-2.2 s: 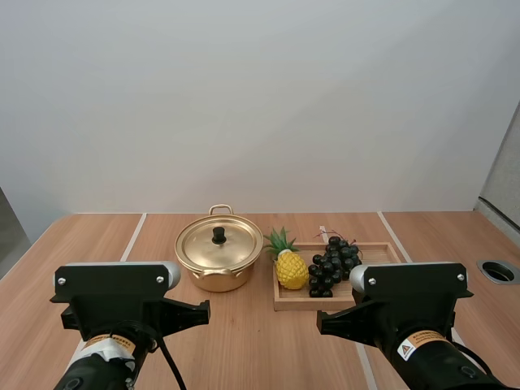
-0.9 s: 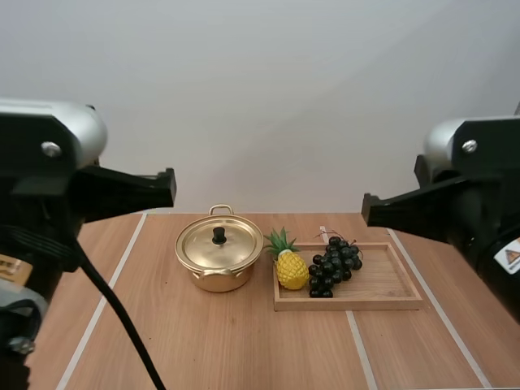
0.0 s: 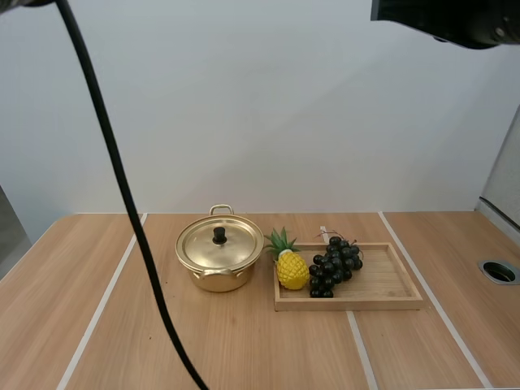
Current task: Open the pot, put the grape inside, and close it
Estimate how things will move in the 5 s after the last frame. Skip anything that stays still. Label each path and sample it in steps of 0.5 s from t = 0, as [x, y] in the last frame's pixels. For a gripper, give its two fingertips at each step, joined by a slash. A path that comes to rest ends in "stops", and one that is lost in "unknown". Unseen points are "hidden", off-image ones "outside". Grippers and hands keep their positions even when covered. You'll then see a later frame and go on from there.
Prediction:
robot's left gripper: outside outside outside [109, 13]/[164, 46] [176, 123]/[203, 153] [213, 177]/[229, 203] [216, 208]/[231, 230] [217, 218]/[230, 239] [216, 223]/[230, 244] [217, 226]/[231, 246] [216, 229]/[221, 237]
robot's right gripper: [441, 19]/[441, 19] [399, 18]/[399, 18] outside [374, 5]/outside [363, 66]/[420, 48] [357, 87]/[412, 68] [357, 89]/[412, 70] stops

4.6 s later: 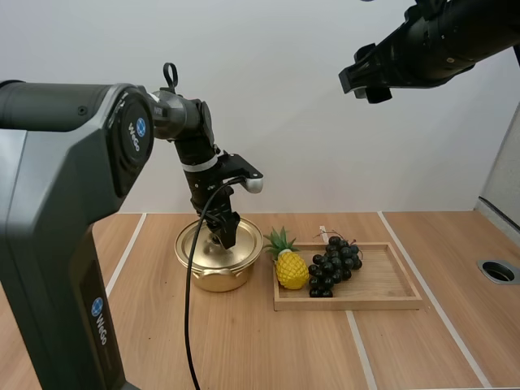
gold pot lid with black knob: [219, 242] [214, 237] [215, 100] hidden hidden hidden hidden hidden hidden hidden hidden
robot's left gripper: [217, 226]/[230, 246] [216, 225]/[221, 233] [221, 99]/[231, 108] outside outside outside outside outside outside outside outside
robot's right gripper: [355, 89]/[409, 70] [354, 89]/[408, 70] [354, 87]/[408, 69] [353, 88]/[407, 69] [337, 144]/[383, 135] [338, 171]/[381, 174] [338, 171]/[381, 175] [339, 166]/[381, 182] [336, 222]/[372, 243] [328, 237]/[361, 261] [325, 237]/[356, 260]

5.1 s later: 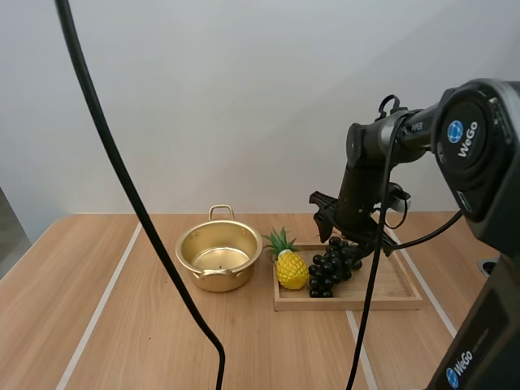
bunch of dark grapes: [334, 266] [334, 266] [332, 265] [334, 250] [344, 173] [354, 86] [316, 65] [222, 129] [203, 155] [203, 196] [205, 227]
robot's right gripper: [326, 240]/[356, 263] [324, 256]/[353, 278] [325, 261]/[346, 277] [326, 254]/[343, 266] [335, 172]/[351, 186] [354, 60]/[372, 74] [304, 67]/[324, 63] [212, 135]/[226, 128] [197, 161]/[209, 156] [195, 208]/[205, 203] [198, 232]/[208, 227]

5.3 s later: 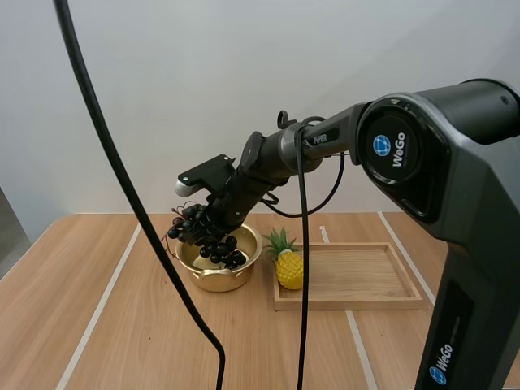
bunch of dark grapes: [207, 235] [210, 240] [213, 246] [214, 249] [214, 251] [214, 254] stops
robot's right gripper: [203, 241]/[212, 235] [216, 236]/[224, 231] [219, 255]/[227, 250] [221, 261]/[229, 255] [217, 267]/[234, 256] [212, 260]/[237, 242] [209, 222]/[236, 202] [252, 182]/[285, 161] [283, 157]/[327, 122] [330, 231]/[374, 190] [376, 223]/[376, 223]

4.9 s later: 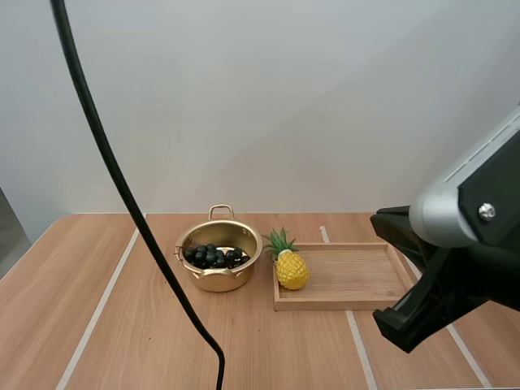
gold pot lid with black knob: hidden hidden [179, 8] [198, 100] [218, 191] [221, 220] [213, 226] [216, 232] [217, 240] stops
robot's left gripper: outside outside outside [203, 115]/[213, 126] [217, 176]/[224, 185] [222, 210]/[229, 217] [212, 215]/[219, 222] [214, 221]/[221, 228] [216, 229]/[222, 235] stops

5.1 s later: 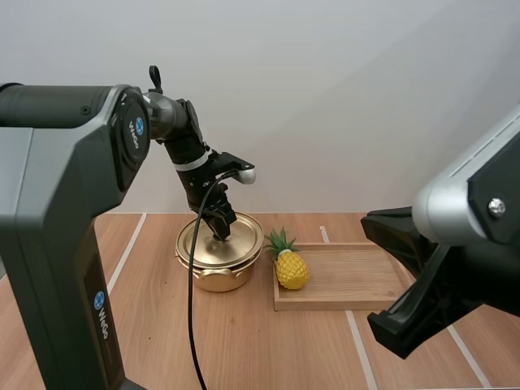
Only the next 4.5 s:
robot's left gripper: [220, 231]/[226, 237] [215, 229]/[233, 244] [214, 179]/[235, 195] [178, 35]/[213, 63] outside outside outside [98, 91]/[98, 91] [123, 174]/[123, 174] [143, 226]/[143, 226]
robot's right gripper: [367, 225]/[367, 225] [367, 225]/[367, 225] [367, 225]/[367, 225] [366, 225]/[366, 225] [366, 225]/[366, 225] [367, 225]/[367, 225] [425, 175]/[425, 175] [461, 106]/[461, 106] [419, 164]/[419, 164] [380, 264]/[380, 264]

